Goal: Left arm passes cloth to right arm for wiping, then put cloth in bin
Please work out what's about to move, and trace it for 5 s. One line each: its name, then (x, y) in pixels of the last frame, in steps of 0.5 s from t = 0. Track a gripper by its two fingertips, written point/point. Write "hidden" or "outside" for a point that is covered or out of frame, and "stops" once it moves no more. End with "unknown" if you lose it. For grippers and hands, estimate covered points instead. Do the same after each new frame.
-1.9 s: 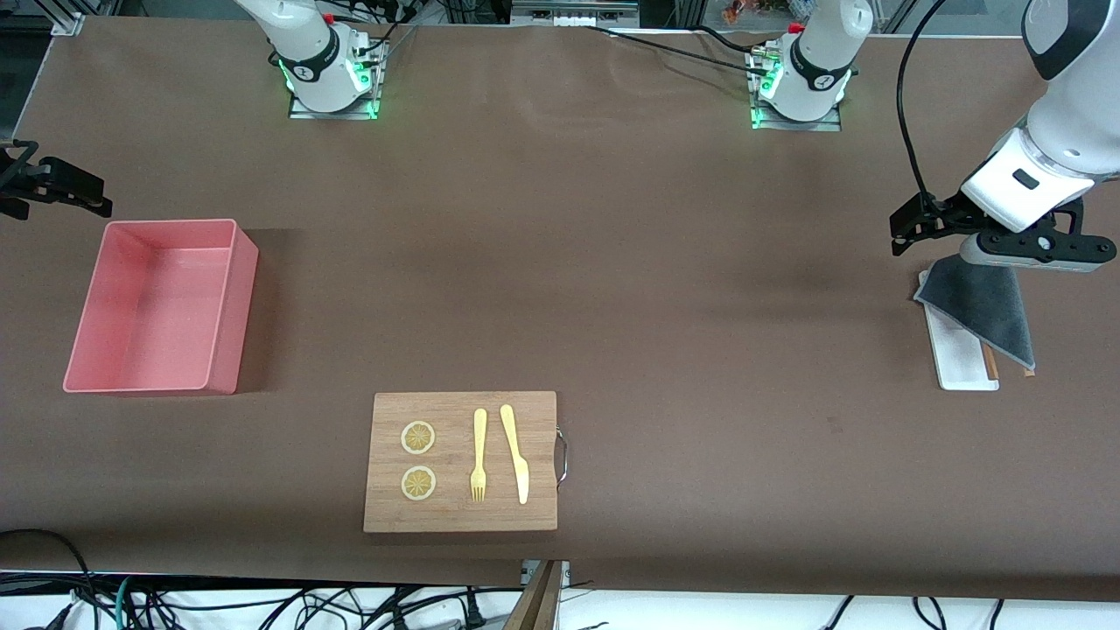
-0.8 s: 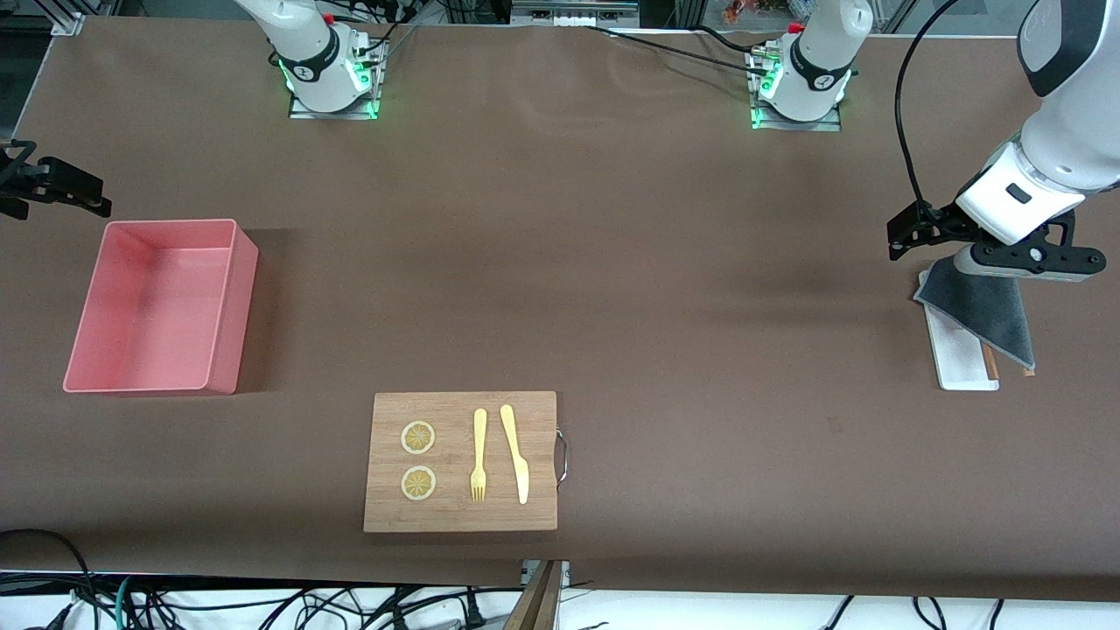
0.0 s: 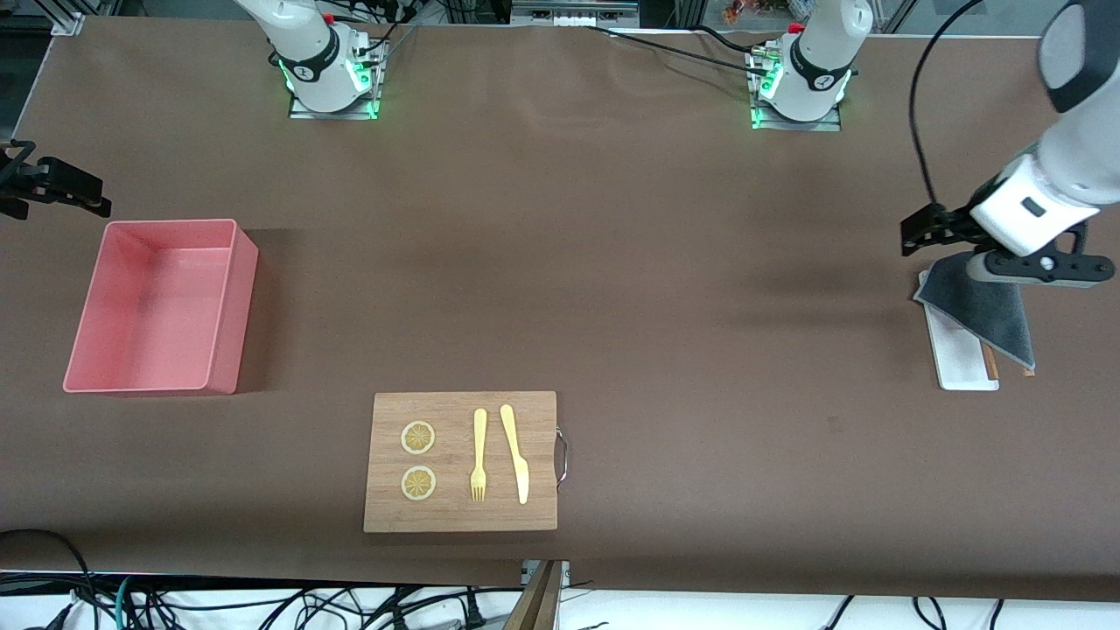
grey and pink cloth: (982, 301) (982, 301) (982, 301) (982, 301) (982, 301) (982, 301) (982, 301) (983, 301) (985, 300) (1030, 282) (1043, 274)
robot's left gripper: (904, 249)/(971, 254) (1009, 224)/(1075, 242) (1089, 200)/outside (1069, 223)/(1095, 267) (1034, 256)/(1052, 300) (998, 267)/(1011, 306) (983, 273)/(991, 301) (983, 287)/(985, 291) (1018, 287)/(1018, 288) outside outside
robot's right gripper: (29, 212)/(105, 211) (29, 212)/(105, 211) (30, 213)/(106, 211) (38, 214)/(112, 212) (53, 223)/(124, 219) (61, 228)/(131, 224) (61, 228)/(131, 224) (62, 228)/(131, 225) (62, 229)/(132, 225) (70, 231)/(139, 228) (91, 236)/(157, 231)

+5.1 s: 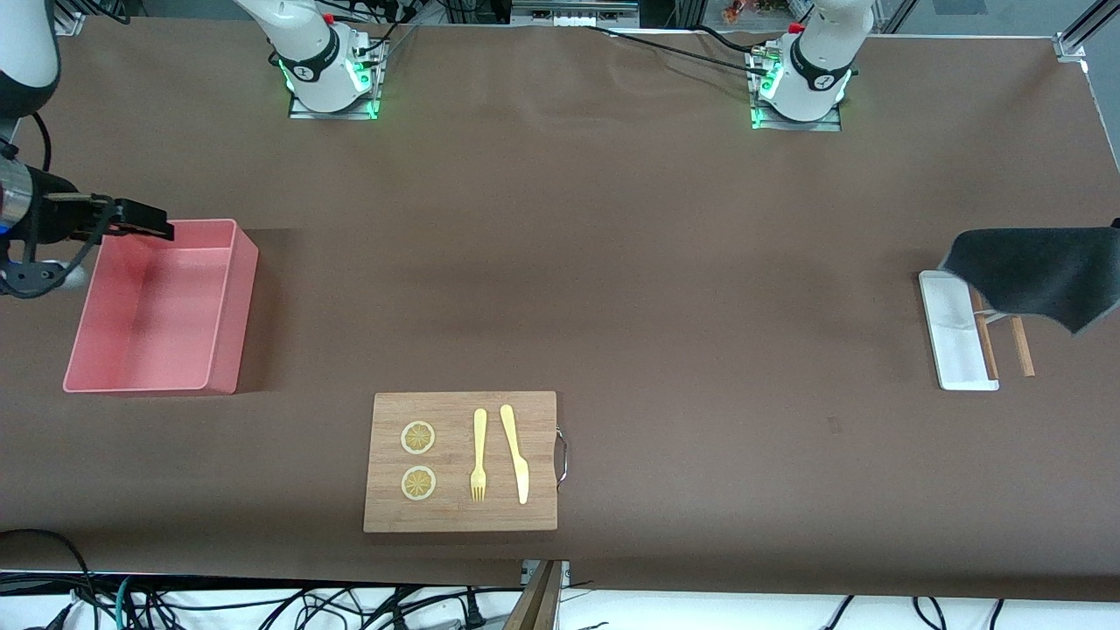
grey and pink cloth: (1043, 273) (896, 292) (740, 297) (585, 303) (580, 287) (581, 270) (579, 255) (572, 246) (551, 235) stops
robot's left gripper: (1115, 227)/(1116, 228) (953, 239)/(954, 240) (766, 261)/(766, 262) (630, 242)/(631, 243) (576, 195)/(577, 195) (552, 164)/(552, 165) (532, 163)/(533, 164) stops
robot's right gripper: (104, 238)/(170, 235) (184, 261)/(244, 267) (271, 281)/(321, 299) (368, 291)/(407, 321) (424, 295)/(457, 331) (451, 292)/(479, 332) (463, 296)/(489, 336) (466, 298)/(491, 339) (504, 292)/(532, 330) (521, 297)/(543, 326) (543, 283)/(568, 311)

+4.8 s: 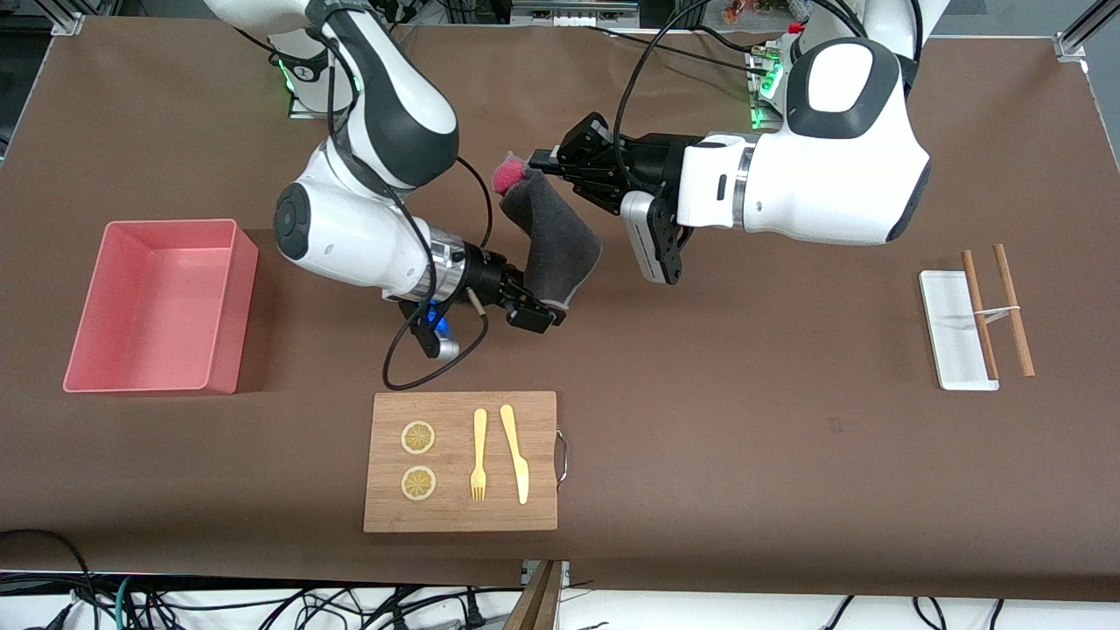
grey and pink cloth: (551, 234) (555, 236) (548, 233) (506, 322) (461, 279) (417, 283) (409, 282) (384, 284) (350, 293) (340, 299) (381, 299)
robot's left gripper: (534, 158)/(534, 159) (534, 157)/(534, 158) (535, 157)/(535, 158) (543, 129)/(560, 164) (652, 166)/(697, 215) (795, 247)/(862, 278) (926, 287)/(1007, 307) (956, 274)/(1032, 281) (930, 270)/(1007, 278) (925, 240)/(1001, 246) (927, 239)/(1002, 245)
robot's right gripper: (532, 285)/(560, 319) (559, 290)/(567, 299) (556, 292)/(557, 293) (504, 302)/(504, 303) (459, 296)/(459, 297) (416, 288)/(417, 289) (407, 288)/(407, 289) (349, 303)/(350, 303) (288, 317)/(289, 317) (323, 335)/(324, 335) (386, 338)/(387, 338)

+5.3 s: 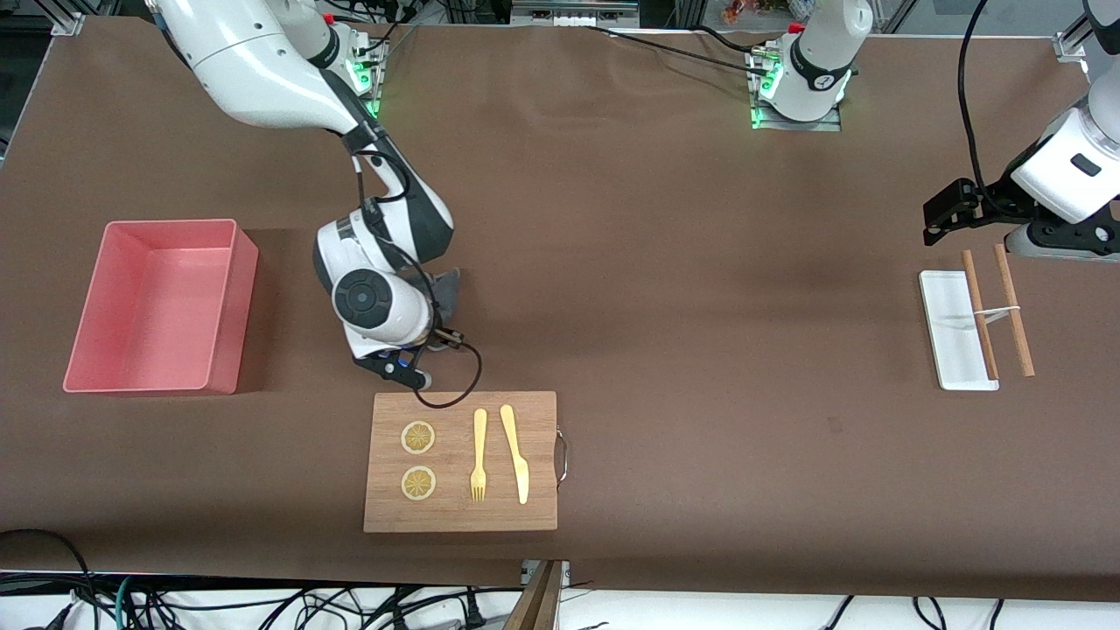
grey and pink cloth: (432, 297) (456, 305) (431, 313) (384, 319) (340, 325) (296, 309) (215, 283) (149, 271) (154, 287) (168, 302) (178, 295)
robot's right gripper: (438, 335)/(439, 336) (458, 342)/(458, 342) (399, 341)/(400, 342) (345, 345)/(346, 346) (300, 352)/(301, 352) (264, 313)/(265, 313) (143, 288)/(144, 288) (88, 272)/(89, 271) (103, 284)/(104, 284) (127, 301)/(128, 300) (142, 307)/(156, 305)

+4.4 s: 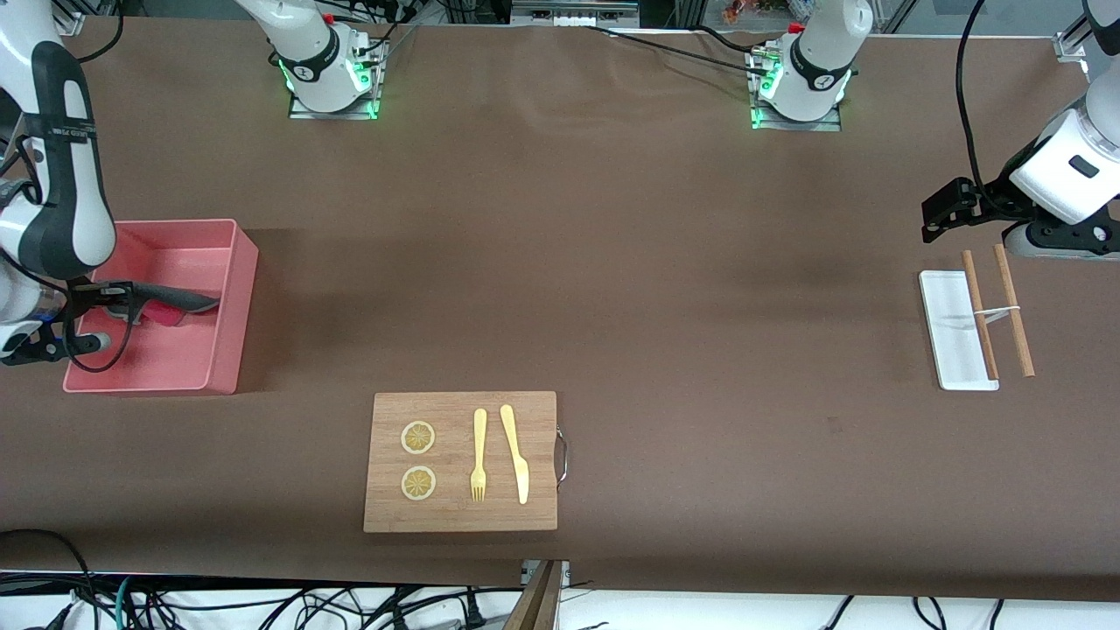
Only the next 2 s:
grey and pink cloth: (166, 303) (177, 296) (187, 289) stops
robot's right gripper: (123, 299)/(124, 299) (143, 305)/(150, 304) (119, 313)/(164, 308) (83, 293)/(139, 286) (45, 259)/(112, 244)

